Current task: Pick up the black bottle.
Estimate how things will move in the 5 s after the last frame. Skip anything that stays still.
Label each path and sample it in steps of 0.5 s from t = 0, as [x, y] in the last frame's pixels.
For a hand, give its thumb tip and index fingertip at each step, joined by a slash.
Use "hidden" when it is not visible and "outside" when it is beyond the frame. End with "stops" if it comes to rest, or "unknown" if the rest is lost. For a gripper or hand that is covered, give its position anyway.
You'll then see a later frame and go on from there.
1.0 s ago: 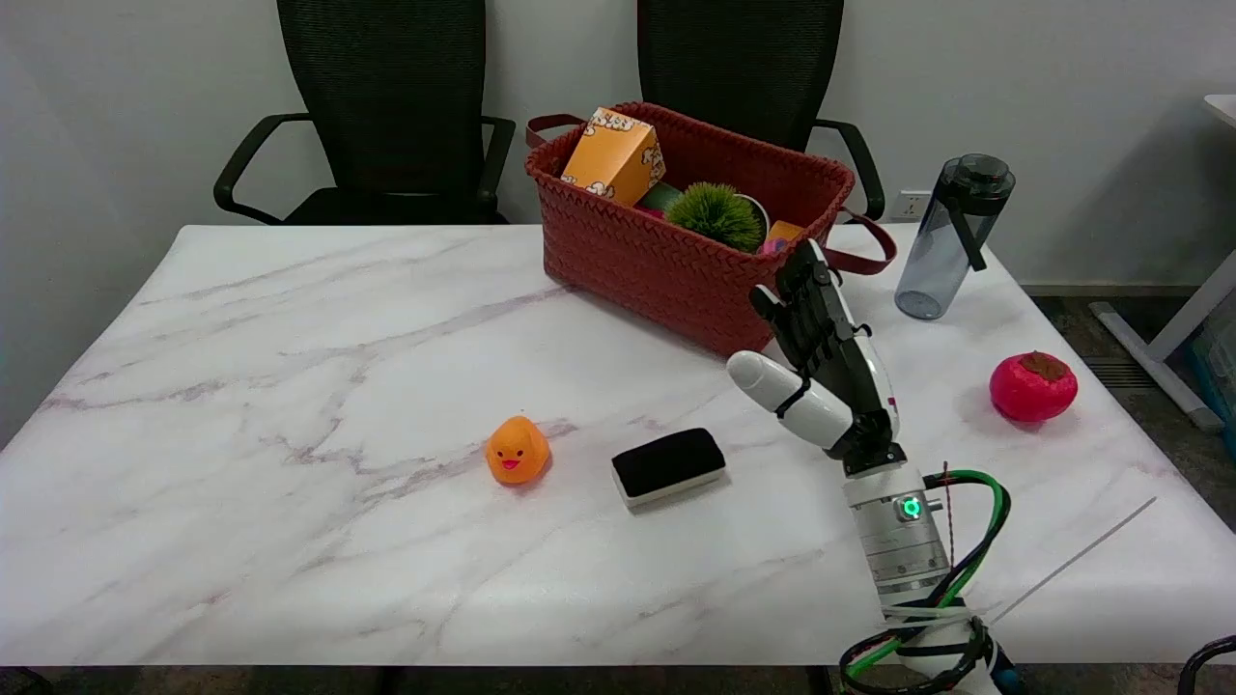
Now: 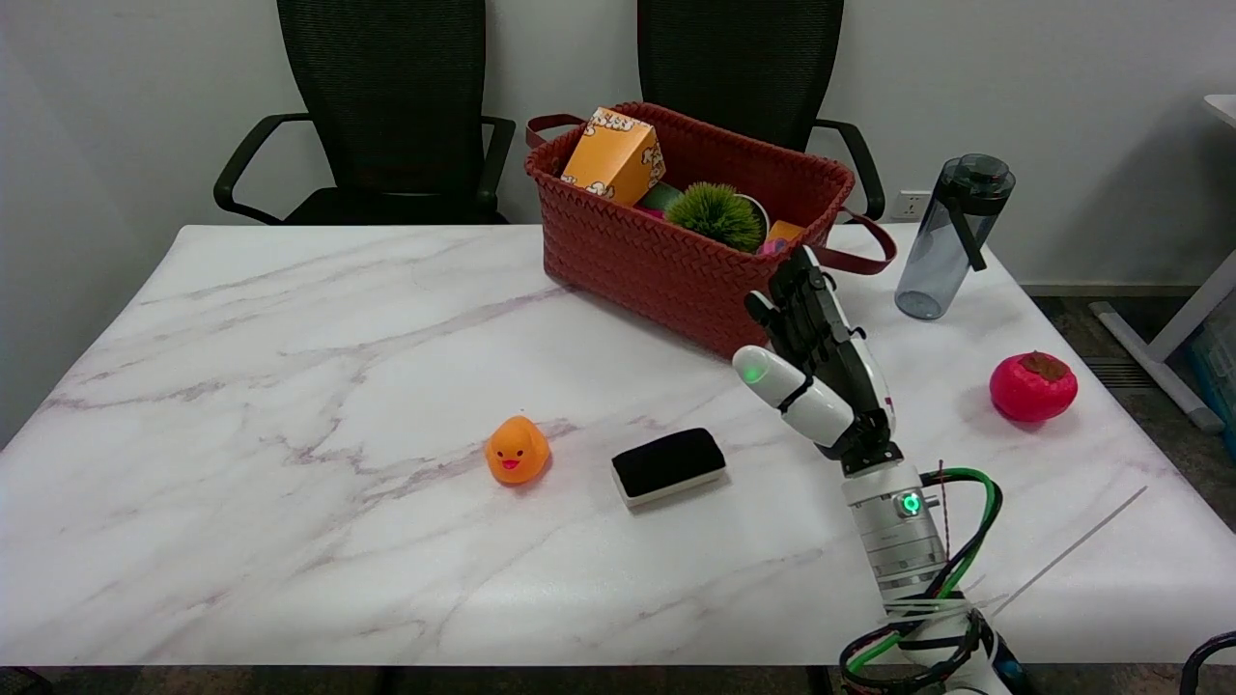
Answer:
five-fingered robot hand: [740, 357]/[803, 249] [728, 357]/[794, 253] [733, 347]/[820, 235] [756, 319]/[865, 200] [786, 289]/[916, 163] [822, 268]/[966, 140] [853, 258]/[1003, 137] [880, 245]/[1032, 148] [907, 233]/[1062, 160] [929, 222]/[1073, 179] [925, 218]/[1049, 196]

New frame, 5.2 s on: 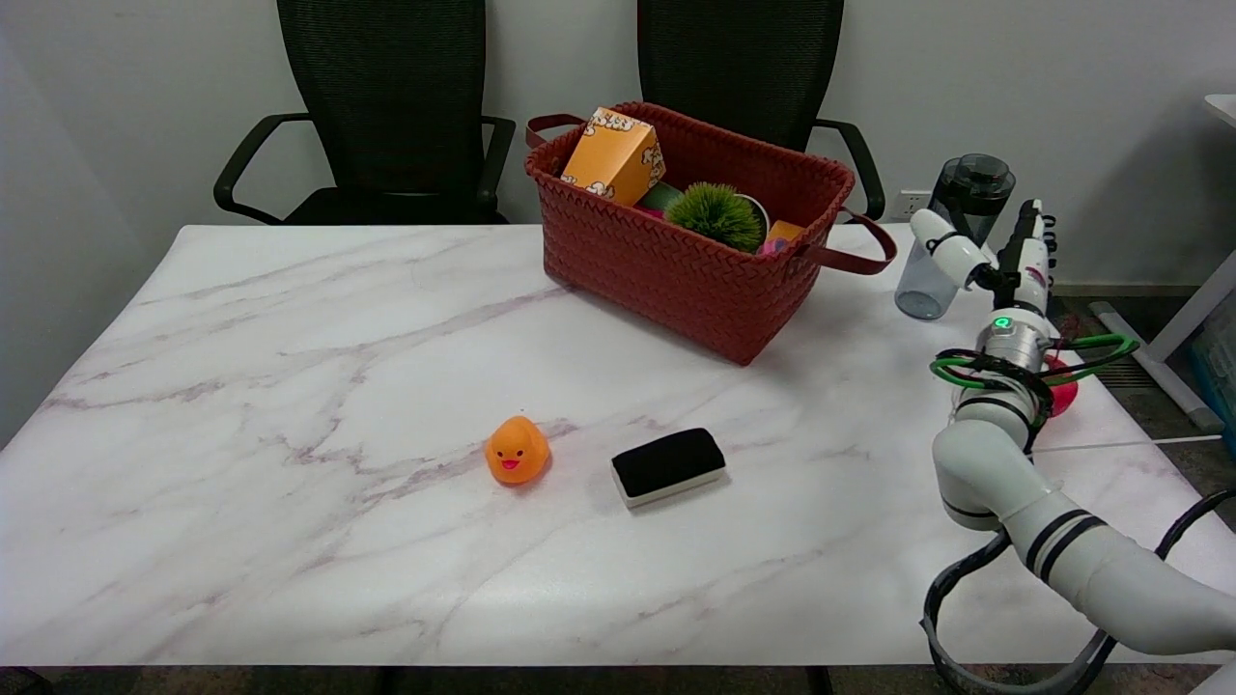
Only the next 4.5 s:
five-fingered robot hand: [917, 218]/[1033, 201] [904, 220]/[1012, 212] [910, 220]/[1018, 216] [901, 215]/[1005, 219] [908, 210]/[1008, 220] [917, 204]/[1009, 219] [905, 199]/[995, 213] [897, 206]/[976, 212] stops

